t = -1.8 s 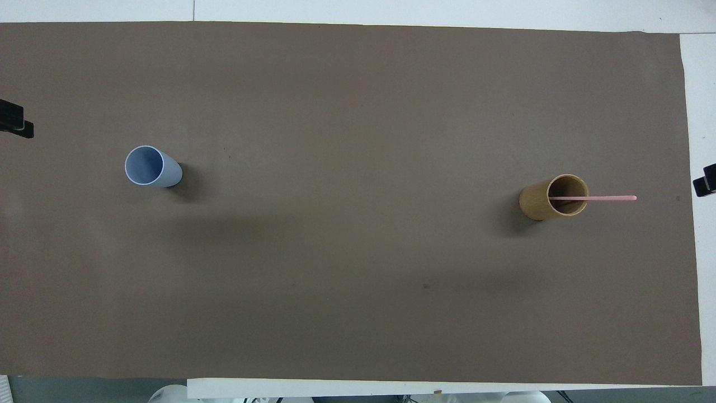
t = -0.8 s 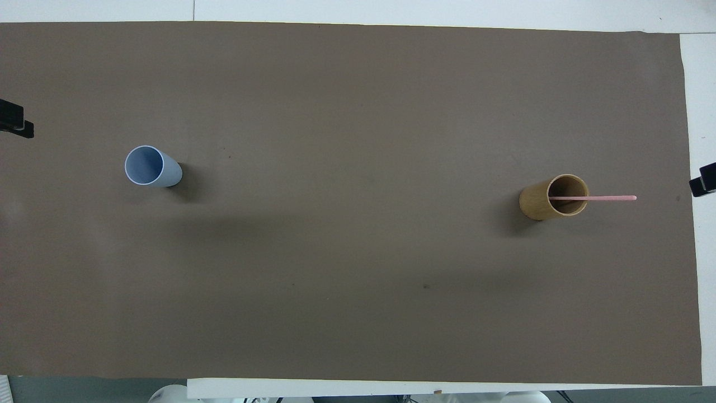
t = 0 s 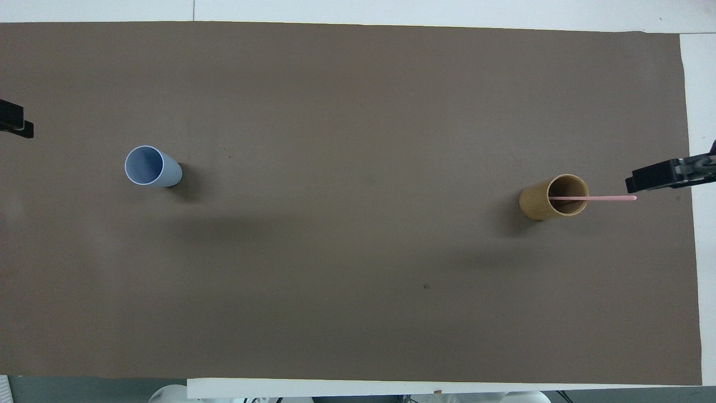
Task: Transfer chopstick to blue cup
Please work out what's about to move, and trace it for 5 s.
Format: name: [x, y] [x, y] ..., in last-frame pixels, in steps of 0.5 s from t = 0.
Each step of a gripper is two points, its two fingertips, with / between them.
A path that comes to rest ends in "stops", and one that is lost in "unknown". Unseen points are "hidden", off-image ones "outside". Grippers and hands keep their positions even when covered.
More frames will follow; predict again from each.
robot's right gripper: [684, 180]/[627, 187] [644, 204]/[594, 198] [639, 212]/[594, 205] [633, 206]/[596, 204] [629, 201]/[597, 200] [622, 199]/[598, 199] [618, 197]/[603, 197] [618, 199]/[603, 201] [615, 206]/[602, 210] [610, 209]/[606, 211] [631, 201]/[628, 202]

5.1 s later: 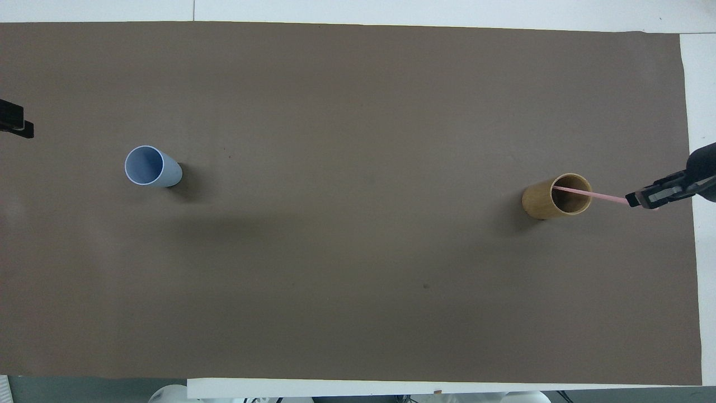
pink chopstick: [602, 197] [633, 196] [576, 186] [569, 188] [559, 190] [546, 195] [541, 196] [541, 196] [544, 196] [483, 185] [380, 181]
blue cup: [152, 167] [152, 167] [152, 167] [152, 167] [152, 167] [153, 167] [217, 163] [294, 189] [304, 195] stops
robot's left gripper: [23, 130]/outside [23, 130]/outside [23, 130]/outside [32, 131]/outside [108, 153]/[61, 164] [144, 175]/[119, 181] [199, 167]/[197, 168] [287, 197]/[285, 198] [296, 181]/[269, 192] [140, 138]/[86, 152] [42, 145]/outside
robot's right gripper: [636, 198]/[633, 200] [689, 198]/[685, 201] [611, 187]/[606, 190] [601, 189]/[596, 192] [587, 191]/[582, 194] [575, 198]/[571, 200] [572, 199]/[567, 201] [572, 199]/[567, 202] [572, 199]/[568, 202] [556, 191]/[551, 193] [359, 196]/[354, 197]

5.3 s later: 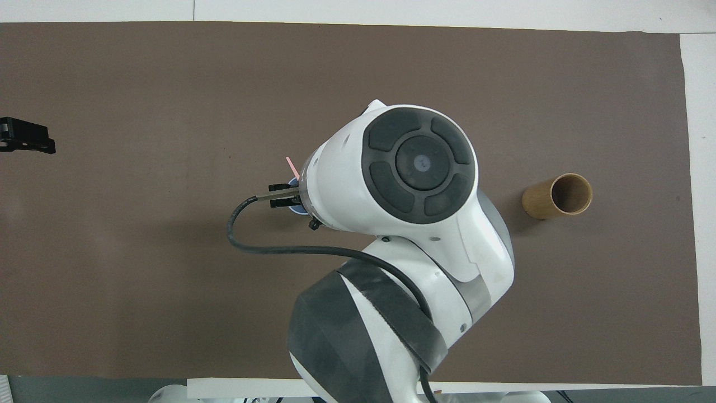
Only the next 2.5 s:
pink chopstick: [301, 182] [306, 199] [315, 206] stops
robot's right gripper: [316, 194]/[311, 194] [321, 214]/[317, 215] [325, 224]/[320, 225] [335, 229]/[317, 232] [467, 159]/[402, 164] [690, 157]/[617, 157]

